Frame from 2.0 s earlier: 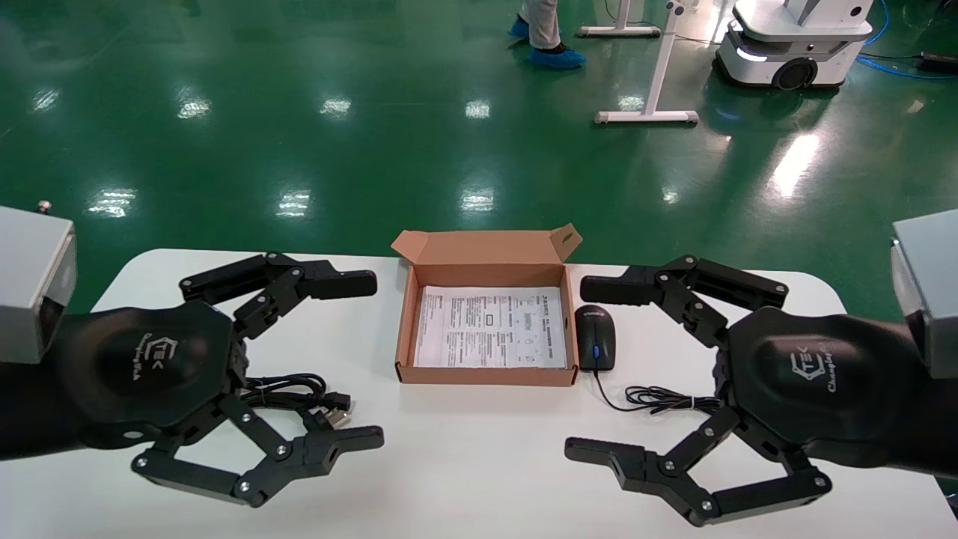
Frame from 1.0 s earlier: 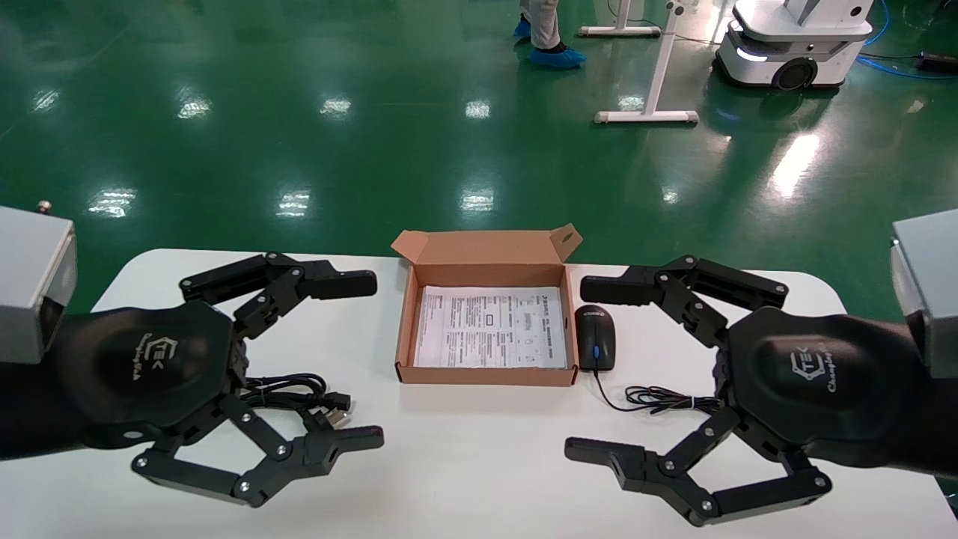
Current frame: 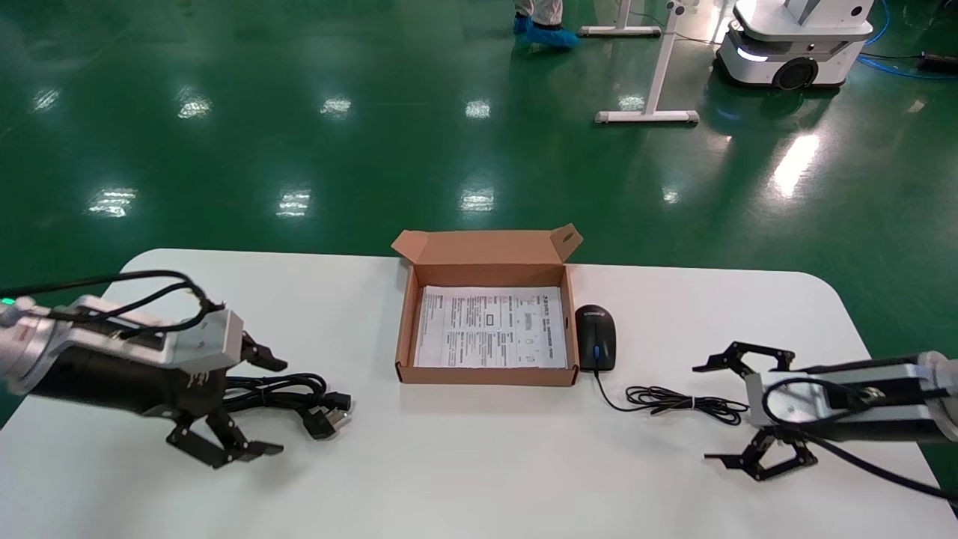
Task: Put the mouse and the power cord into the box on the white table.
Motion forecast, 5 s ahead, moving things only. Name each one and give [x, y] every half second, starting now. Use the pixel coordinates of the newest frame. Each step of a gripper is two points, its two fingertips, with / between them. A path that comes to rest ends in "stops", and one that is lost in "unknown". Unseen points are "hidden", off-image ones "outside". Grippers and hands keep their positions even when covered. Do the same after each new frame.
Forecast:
black wired mouse: [596, 338] [596, 338] [596, 338] [596, 338] [596, 338] [595, 308] [580, 259] [525, 275] [465, 309] [453, 311] [452, 311]
black bundled power cord: [280, 400] [280, 400] [280, 400] [280, 400] [280, 401] [271, 352] [275, 176] [301, 27] [311, 43] [337, 95] [393, 178]
robot's left gripper: [275, 437]/[283, 371] [260, 421]/[265, 363] [258, 425]/[261, 369] [262, 419]/[265, 374] [268, 408]/[269, 387] [263, 360]/[263, 353] [270, 158]/[267, 152] [298, 25]/[295, 17] [301, 50]/[299, 43] [321, 88]/[319, 81] [381, 179]/[380, 173]
robot's right gripper: [712, 443]/[703, 374] [709, 420]/[706, 358] [705, 419]/[708, 360] [701, 412]/[703, 365] [697, 399]/[698, 377] [701, 345]/[702, 338] [685, 171]/[687, 164] [592, 204]/[593, 197] [527, 278]/[528, 272] [500, 306]/[500, 300] [527, 284]/[526, 272]

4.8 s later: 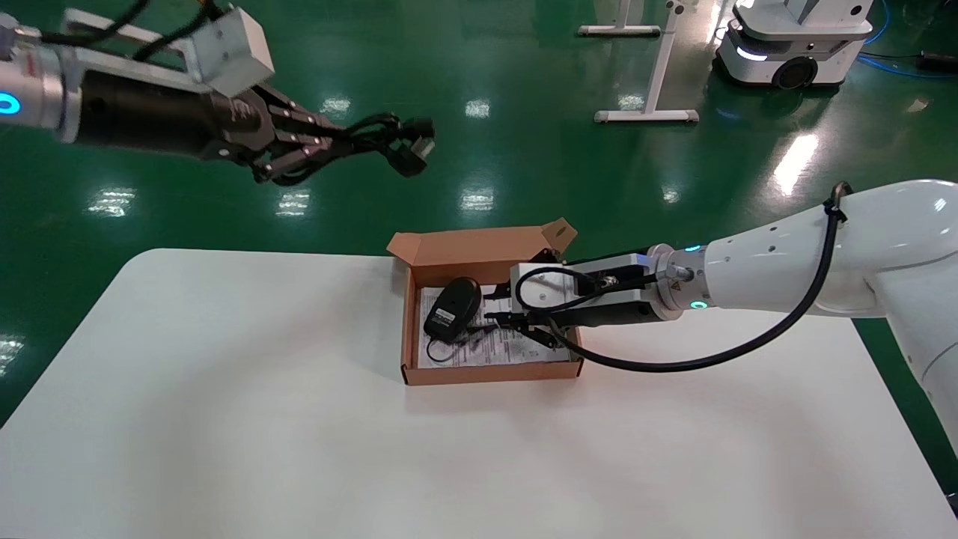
black bundled power cord: [356, 145] [449, 226] [477, 266] [498, 299] stops
robot's left gripper: [348, 140]/[347, 134] [439, 226]/[438, 220] [482, 278]/[481, 272] [487, 286]/[486, 278] [492, 287]/[485, 261] [470, 292]/[452, 240] [422, 323]/[404, 243] [364, 412]/[362, 293] [355, 433]/[356, 306] [357, 426]/[357, 302] [357, 424]/[357, 301]
robot's right gripper: [503, 306]/[502, 298] [609, 241]/[612, 216] [691, 259]/[700, 207] [689, 270]/[700, 207] [656, 274]/[674, 207] [625, 289]/[648, 216] [604, 329]/[624, 242] [597, 413]/[606, 296] [599, 439]/[604, 311] [598, 430]/[604, 306] [598, 427]/[604, 305]

